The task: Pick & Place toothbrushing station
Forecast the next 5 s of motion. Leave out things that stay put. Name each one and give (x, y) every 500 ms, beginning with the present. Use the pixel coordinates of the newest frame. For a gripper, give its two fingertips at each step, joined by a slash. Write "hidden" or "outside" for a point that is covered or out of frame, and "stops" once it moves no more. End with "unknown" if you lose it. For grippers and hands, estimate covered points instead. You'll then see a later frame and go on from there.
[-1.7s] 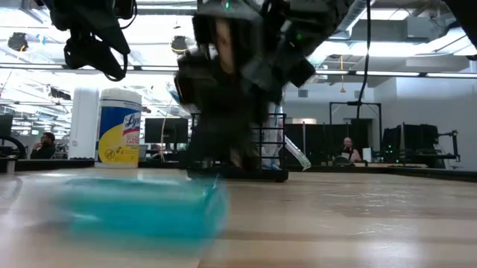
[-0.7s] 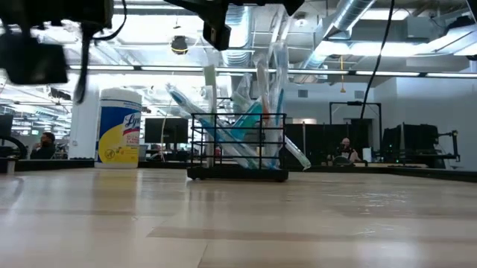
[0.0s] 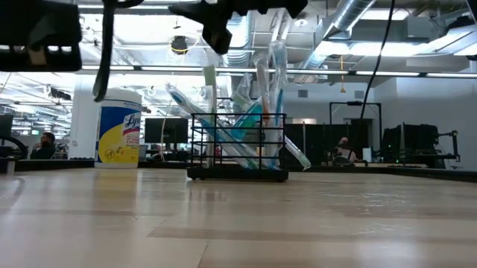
teal mouthwash bottle with white cap: hidden hidden hidden hidden hidden hidden (75, 140) (155, 89) (187, 46) (190, 39) (210, 52)
robot's left gripper: (18, 43)/outside outside outside outside outside outside (13, 153)/(9, 139) (175, 78)/(177, 73) (186, 53)/(187, 48) (184, 37)/(186, 32) (203, 49)/(204, 46)
robot's right gripper: outside/(170, 4) outside outside outside outside outside outside outside outside outside outside

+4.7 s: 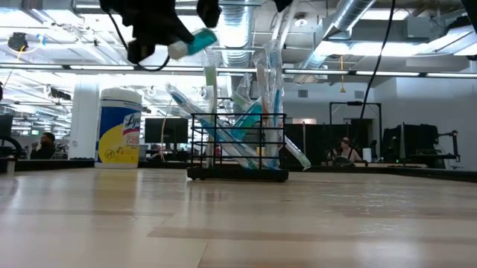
teal mouthwash bottle with white cap: (192, 44) (222, 57) (252, 70) (259, 83) (229, 101) (227, 114) stops
robot's left gripper: (190, 47)/(191, 43) (209, 52)/(210, 48) (250, 64)/(251, 61) (261, 84)/(263, 80) (224, 89)/(226, 82) (231, 80)/(232, 75) (225, 57)/(226, 43) outside outside outside (88, 9)/(87, 3)
robot's right gripper: outside outside outside outside outside outside outside outside outside (390, 9)/(389, 19) (395, 79)/(396, 85)

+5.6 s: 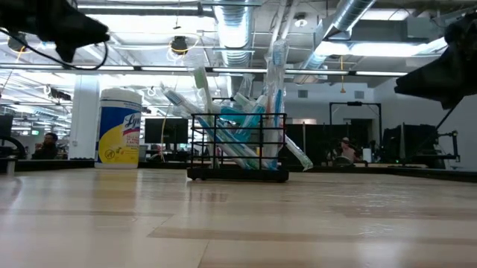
robot's left gripper: (107, 38)/(105, 32) (119, 79)/(119, 75) (119, 78)/(119, 73) (120, 85)/(120, 81) (121, 91)/(120, 87) (121, 90)/(120, 86) (121, 89)/(121, 85) (121, 88)/(121, 83) stops
robot's right gripper: (397, 81)/(395, 87) (393, 108)/(393, 112) (395, 120)/(396, 128) (380, 88)/(383, 103) stops

